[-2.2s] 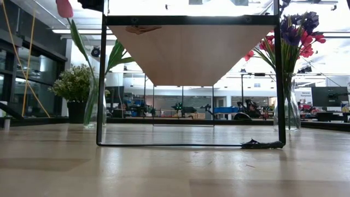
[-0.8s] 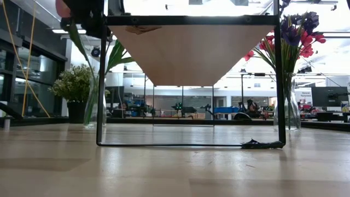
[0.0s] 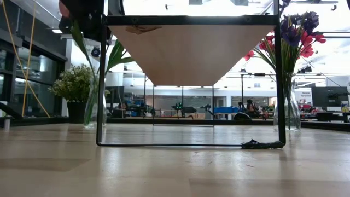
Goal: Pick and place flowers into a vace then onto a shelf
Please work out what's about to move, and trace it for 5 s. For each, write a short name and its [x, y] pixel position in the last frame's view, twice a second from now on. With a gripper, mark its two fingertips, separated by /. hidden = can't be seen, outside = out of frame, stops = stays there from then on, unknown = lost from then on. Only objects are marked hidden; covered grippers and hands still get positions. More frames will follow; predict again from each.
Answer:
pink tulip: [83, 53] [83, 53] [86, 51] [87, 47] [86, 51] [86, 54] [86, 56] [86, 57] [85, 58] [84, 58] [82, 59]
robot's left gripper: [108, 43]/[110, 43] [107, 45]/[111, 45] [106, 40]/[118, 40] [113, 27]/[126, 28] [109, 38]/[123, 40] [110, 43]/[125, 45] [110, 38]/[125, 40] [110, 42]/[125, 43] [109, 42]/[124, 43] [108, 40]/[124, 42] [106, 40]/[122, 44]

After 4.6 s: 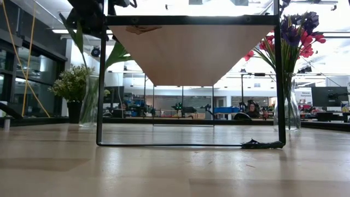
pink tulip: [84, 59] [82, 59] [81, 62] [80, 64] [79, 65] [78, 66] [78, 66] [76, 66] [75, 67] stops
clear glass vase: [90, 102] [88, 102] [85, 102] [85, 102] [85, 102] [83, 102] [83, 102] [82, 102] [80, 102] stops
bunch of multicolored tulips: [106, 70] [104, 70] [101, 71] [100, 71] [99, 72] [97, 72] [97, 72] [96, 73] [94, 74] stops
robot's left gripper: [107, 40]/[124, 42] [105, 41]/[121, 45] [103, 47]/[117, 50] [101, 49]/[115, 53] [97, 53]/[111, 57] [95, 54]/[109, 58] [96, 50]/[110, 54] [93, 53]/[106, 59] stops

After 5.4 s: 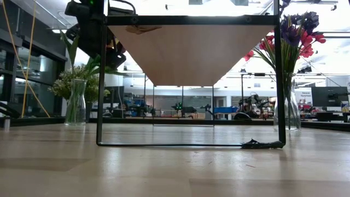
pink tulip: [73, 68] [73, 68] [70, 65] [69, 64] [68, 63] [68, 63] [66, 63] stops
clear glass vase: [77, 102] [76, 102] [74, 102] [73, 102] [73, 102] [73, 102] [73, 102] [71, 102] stops
bunch of multicolored tulips: [91, 76] [90, 74] [88, 71] [87, 70] [87, 70] [87, 70] [87, 71] [85, 71] stops
robot's left gripper: [94, 58]/[106, 66] [95, 60]/[107, 67] [92, 52]/[105, 57] [91, 50]/[104, 55] [90, 50]/[103, 55] [88, 52]/[102, 56] [85, 54]/[100, 57] [82, 55]/[97, 58] [82, 56]/[98, 58] [82, 55]/[97, 58] [82, 52]/[97, 54]

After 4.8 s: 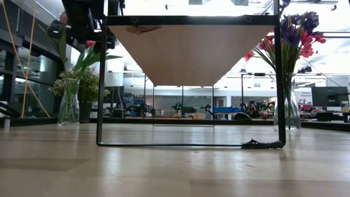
pink tulip: [64, 62] [64, 62] [65, 62] [65, 62] [64, 60] [62, 57] [62, 55] stops
robot's left gripper: [82, 52]/[97, 54] [82, 53]/[97, 56] [84, 53]/[99, 56] [84, 52]/[99, 54] [83, 51]/[98, 53] [78, 43]/[93, 43] [78, 43]/[93, 43] [77, 43]/[92, 43] [77, 44]/[92, 44] [76, 41]/[91, 39] [77, 42]/[92, 40]
robot's right gripper: outside outside outside outside outside outside outside outside [60, 1]/[71, 11] [61, 4]/[72, 13] [61, 8]/[72, 15]

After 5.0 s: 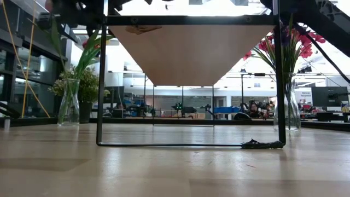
robot's left gripper: [77, 42]/[92, 40] [78, 42]/[93, 40] [78, 41]/[93, 39] [75, 37]/[89, 34] [75, 38]/[90, 34] [77, 37]/[91, 34] [79, 38]/[93, 35] [78, 38]/[93, 35] [78, 37]/[92, 33] [76, 35]/[91, 33] [78, 43]/[92, 39]
robot's right gripper: [61, 8]/[72, 15] [68, 20]/[78, 27] [79, 40]/[88, 46] [67, 59]/[77, 66] [58, 58]/[68, 65] [69, 55]/[77, 61] [68, 45]/[76, 51] [68, 45]/[76, 50] [67, 44]/[75, 49] [63, 42]/[71, 48] [66, 26]/[75, 30]

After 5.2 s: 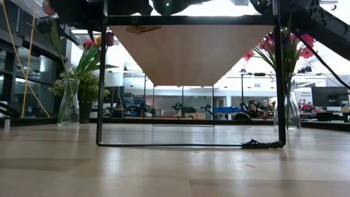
pink tulip: [60, 55] [59, 54] [59, 54] [63, 51] [66, 36] [68, 22] [73, 12] [80, 6] [89, 8] [98, 12] [106, 15]
robot's left gripper: [78, 44]/[93, 40] [78, 43]/[93, 41] [78, 42]/[93, 40] [82, 40]/[97, 36] [87, 26]/[101, 21] [89, 12]/[101, 6] outside outside outside outside outside
robot's right gripper: [70, 17]/[79, 21] [72, 16]/[81, 20] [70, 14]/[79, 18] [67, 11]/[76, 15] outside/[80, 3] outside outside outside outside outside/[106, 2] outside/[104, 1]

